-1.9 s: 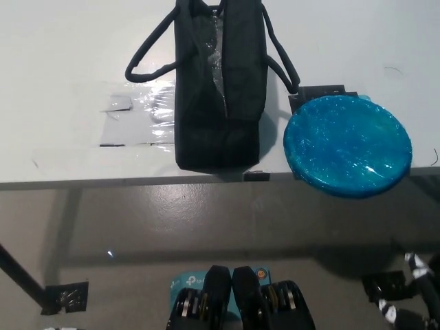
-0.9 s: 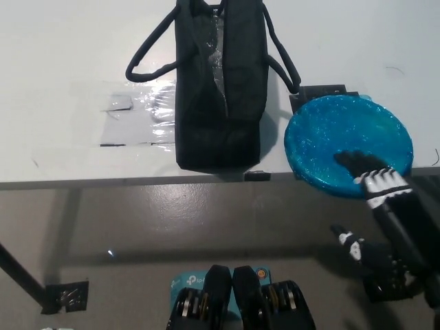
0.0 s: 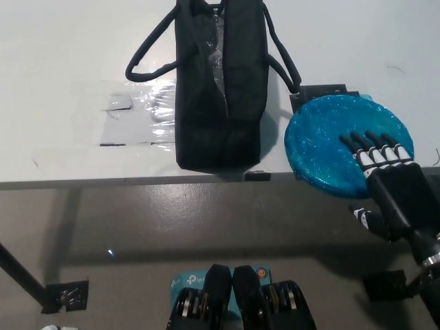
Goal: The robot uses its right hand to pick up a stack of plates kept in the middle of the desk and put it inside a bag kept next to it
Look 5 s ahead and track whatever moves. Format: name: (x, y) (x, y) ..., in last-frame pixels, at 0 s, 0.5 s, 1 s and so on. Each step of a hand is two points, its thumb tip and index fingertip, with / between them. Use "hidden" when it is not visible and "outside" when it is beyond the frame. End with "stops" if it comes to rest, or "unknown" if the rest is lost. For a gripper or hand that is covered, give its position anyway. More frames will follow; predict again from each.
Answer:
blue wrapped stack of plates: (349, 146) (349, 146) (350, 146) (350, 146) (350, 146) (350, 146) (350, 146) (350, 146) (350, 140) (346, 132) (351, 117)
right robot hand: (351, 207)/(342, 138) (346, 236)/(338, 175) (391, 179)/(390, 114) (377, 182)/(368, 130) (370, 195)/(362, 129) (364, 196)/(356, 121) (355, 200)/(347, 124) (350, 215)/(345, 143) (349, 194)/(347, 147) (342, 172)/(341, 142) (342, 137)/(357, 114)

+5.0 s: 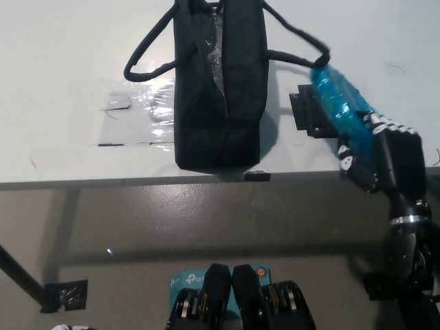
blue wrapped stack of plates: (351, 117) (397, 98) (407, 40) hidden (242, 15) (247, 14) (250, 16) (254, 36) (251, 56) (238, 54) (232, 52)
right robot hand: (342, 137)/(357, 114) (395, 103)/(421, 92) outside outside outside outside outside (261, 14)/(294, 1) (250, 32)/(284, 19) (230, 25)/(260, 6) (218, 35)/(249, 4)

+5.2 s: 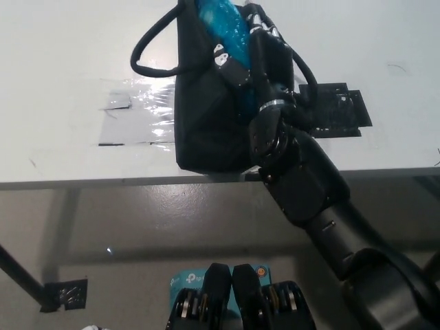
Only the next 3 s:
right robot hand: (215, 41)/(247, 5) (216, 15)/(264, 0) outside (357, 155)/(412, 76) (390, 282)/(429, 212) (384, 321)/(415, 273) (379, 320)/(414, 271)

